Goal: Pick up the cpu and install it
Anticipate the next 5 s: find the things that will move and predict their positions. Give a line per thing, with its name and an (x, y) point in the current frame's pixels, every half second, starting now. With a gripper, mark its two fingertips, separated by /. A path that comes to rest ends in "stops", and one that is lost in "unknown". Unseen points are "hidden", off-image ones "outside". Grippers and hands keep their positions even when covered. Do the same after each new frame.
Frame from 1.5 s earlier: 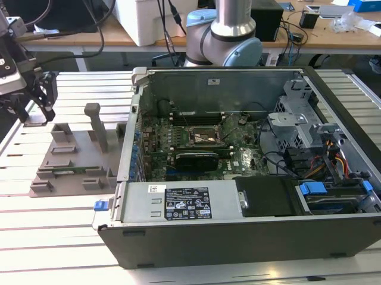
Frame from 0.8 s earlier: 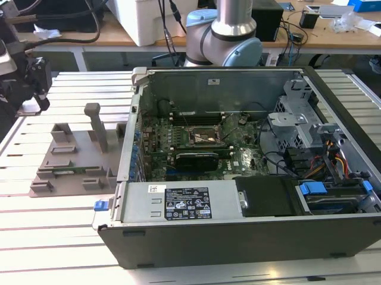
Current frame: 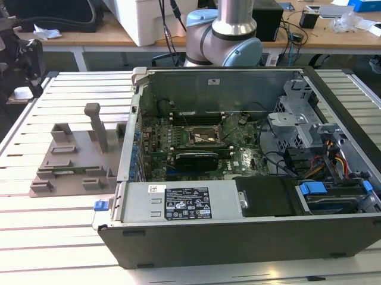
silver square CPU chip: (21, 95) (19, 91) (17, 87) (15, 83) (13, 79) (10, 75) (8, 70) (6, 66) (3, 61) (2, 57) (5, 57)
black two-finger gripper: (7, 98)/(37, 96) (6, 94)/(35, 92) (4, 90)/(33, 88) (2, 86)/(31, 84) (1, 82)/(29, 81) (0, 78)/(27, 76) (0, 73)/(25, 72) (0, 69)/(23, 68) (0, 64)/(21, 63) (0, 60)/(20, 58) (0, 60)/(22, 58)

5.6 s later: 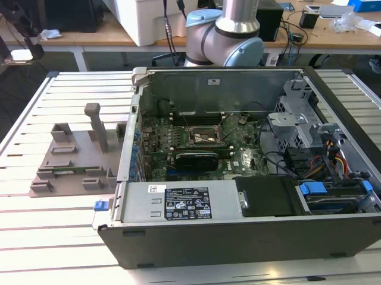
silver square CPU chip: (20, 56) (31, 56) (41, 56) (51, 56) (63, 56) (75, 56) (86, 56) (96, 56) (106, 56) (116, 56) (127, 58)
black two-finger gripper: (5, 58)/(37, 58) (16, 58)/(48, 58) (27, 58)/(58, 58) (37, 58)/(67, 58) (49, 58)/(79, 58) (60, 58)/(90, 58) (72, 58)/(102, 58) (82, 58)/(111, 58) (92, 58)/(121, 58) (102, 58)/(131, 58) (113, 60)/(142, 60)

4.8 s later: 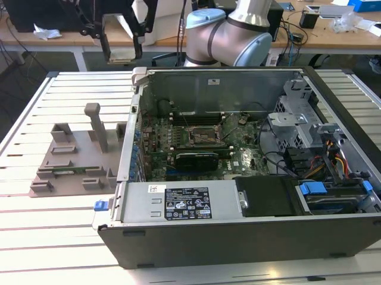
silver square CPU chip: (122, 56) (133, 60) (145, 65) (156, 70) (167, 74) (171, 78) (175, 81) (178, 84) (182, 88) (187, 92) (194, 97)
black two-finger gripper: (108, 58)/(138, 58) (120, 63)/(148, 62) (131, 68)/(159, 67) (143, 73)/(170, 72) (154, 78)/(181, 77) (158, 82)/(184, 80) (162, 85)/(188, 84) (166, 88)/(191, 87) (170, 91)/(195, 90) (176, 96)/(200, 95) (183, 101)/(206, 100)

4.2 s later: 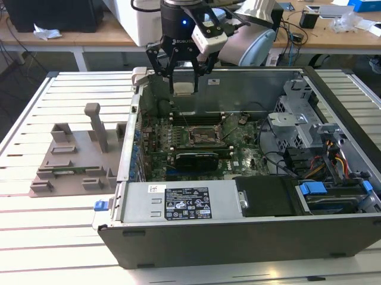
silver square CPU chip: (183, 89) (190, 94) (197, 100) (203, 105) (210, 110) stops
black two-finger gripper: (172, 93)/(196, 91) (179, 98)/(202, 97) (186, 103)/(208, 102) (192, 108)/(215, 108) (199, 114)/(221, 113) (201, 115)/(222, 114) (201, 115)/(222, 114) (200, 114)/(221, 115) stops

